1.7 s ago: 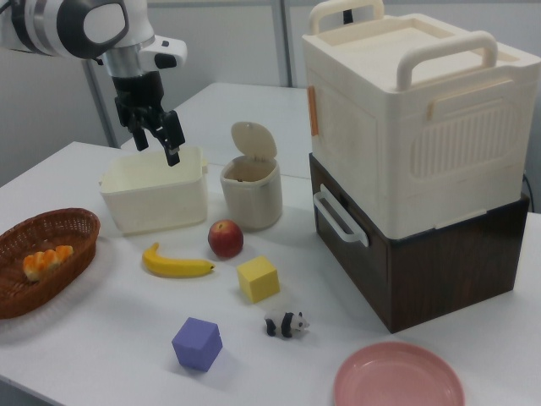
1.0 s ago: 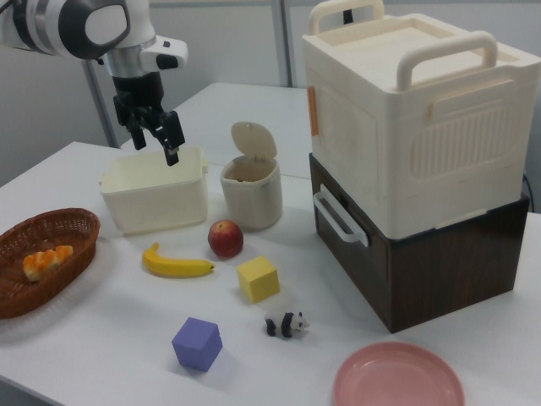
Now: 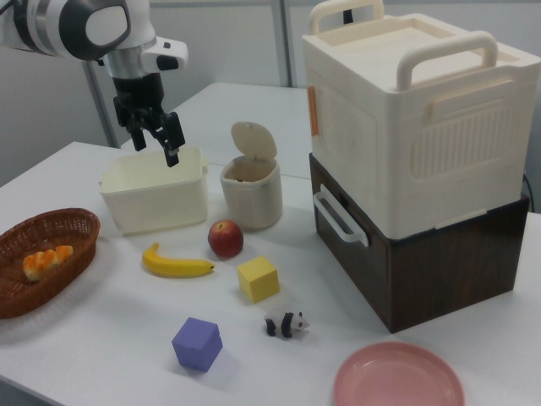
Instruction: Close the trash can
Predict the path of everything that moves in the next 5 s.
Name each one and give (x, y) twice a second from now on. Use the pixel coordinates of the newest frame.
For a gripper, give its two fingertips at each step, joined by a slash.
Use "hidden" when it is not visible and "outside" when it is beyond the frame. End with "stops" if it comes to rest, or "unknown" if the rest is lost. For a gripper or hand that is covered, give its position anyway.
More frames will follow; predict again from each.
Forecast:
black robot gripper: (140, 148)/(172, 164) (145, 154)/(167, 166) (149, 161)/(162, 167) (153, 167)/(157, 169) (153, 167)/(157, 169) (160, 163)/(164, 165) (210, 131)/(213, 133) (239, 113)/(242, 115) (251, 107)/(254, 108) (251, 128)/(254, 130) (248, 142)/(252, 145)

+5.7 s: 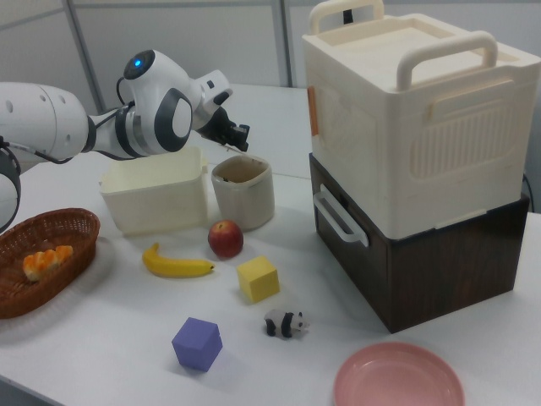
black robot gripper: (242, 148)/(245, 151) (238, 156)/(242, 159) (235, 165)/(238, 167) (232, 173)/(235, 176) (231, 174)/(234, 177) (230, 174)/(233, 177) (209, 168)/(220, 171) (186, 161)/(205, 165) (162, 153)/(190, 159) (153, 143)/(184, 154) (150, 137)/(181, 151)

